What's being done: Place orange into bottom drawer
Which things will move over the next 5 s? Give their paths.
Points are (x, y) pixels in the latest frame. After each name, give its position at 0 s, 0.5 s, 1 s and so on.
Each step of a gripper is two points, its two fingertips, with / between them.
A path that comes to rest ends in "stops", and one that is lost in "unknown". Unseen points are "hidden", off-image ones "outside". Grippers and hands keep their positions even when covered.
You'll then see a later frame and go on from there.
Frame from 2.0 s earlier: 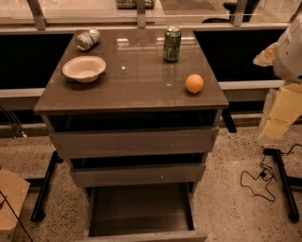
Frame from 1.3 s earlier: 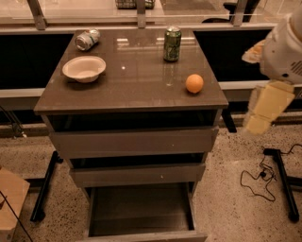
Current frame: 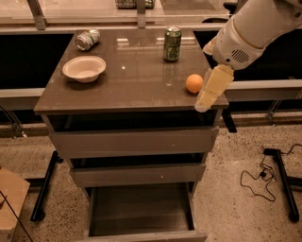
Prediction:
orange: (194, 84) (194, 84) (194, 84) (194, 84) (194, 84) (195, 83) (193, 81) (187, 81) (179, 84) (172, 96) (171, 125)
robot gripper: (200, 109)/(204, 50) (193, 109)/(197, 54) (190, 108)/(196, 60) (192, 107)/(201, 67) (193, 104)/(202, 71) (193, 95)/(198, 76) (192, 92)/(195, 76) (186, 93)/(190, 75) (179, 98)/(182, 77) (173, 110)/(176, 88) (169, 138)/(174, 119)

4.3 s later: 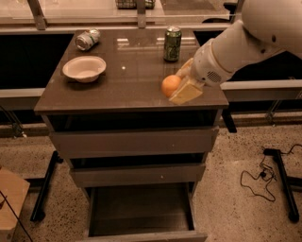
orange: (173, 86) (171, 116) (170, 145) (168, 165) (168, 171) (170, 180) (173, 193) (174, 199) (172, 200) (162, 203) (154, 204)
robot gripper: (174, 101)/(176, 78) (170, 129)/(175, 108) (167, 157)/(173, 139) (164, 177)/(171, 160) (164, 182)/(171, 166) (166, 191)/(173, 175) (169, 204)/(176, 190) (171, 208)/(177, 195) (169, 210)/(175, 197) (159, 211)/(164, 200) (151, 212)/(156, 202)

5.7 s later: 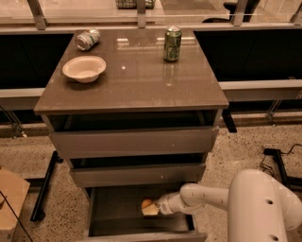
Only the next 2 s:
orange: (147, 205) (150, 206) (152, 208) (153, 209) (155, 211)
robot gripper: (144, 212)/(150, 202) (146, 213)/(152, 203) (148, 214)/(154, 205) (150, 216)/(156, 207) (152, 217)/(157, 208)

